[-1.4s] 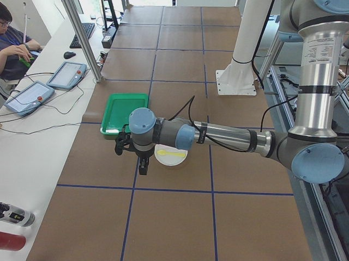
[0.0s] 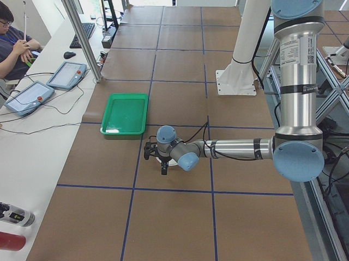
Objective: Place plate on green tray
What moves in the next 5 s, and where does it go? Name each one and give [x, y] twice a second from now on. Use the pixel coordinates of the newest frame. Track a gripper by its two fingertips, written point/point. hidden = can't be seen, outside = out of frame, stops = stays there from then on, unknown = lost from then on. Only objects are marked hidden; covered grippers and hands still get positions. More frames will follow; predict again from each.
white plate with yellow utensil: [171, 151] [171, 151] [171, 151] [171, 151] [173, 149] [177, 144] [175, 137] [155, 125] [136, 113] [130, 112] [126, 113]
black robot gripper: [164, 175]/[165, 169] [166, 173]/[166, 168] [166, 173]/[167, 168] [167, 172]/[168, 168] [168, 168]/[168, 164] [169, 161]/[169, 157] [165, 152]/[165, 149] [144, 137]/[144, 134] [123, 122]/[123, 118] [119, 121]/[119, 118] [117, 123]/[118, 119]

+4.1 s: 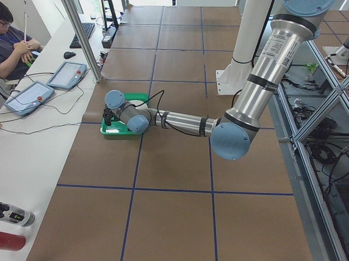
white plate with yellow utensil: [134, 111] [130, 112] [126, 113] [123, 113] [123, 113] [123, 113] hidden hidden [123, 113] stops
black robot gripper: [121, 120]/[121, 117] [119, 121]/[119, 118] [117, 123]/[118, 119] [117, 122]/[118, 119] [120, 119]/[119, 116] [123, 115]/[121, 113] [123, 128]/[119, 126] [120, 157]/[115, 154] [145, 186]/[144, 182] [159, 200]/[160, 195] [161, 202]/[162, 197]

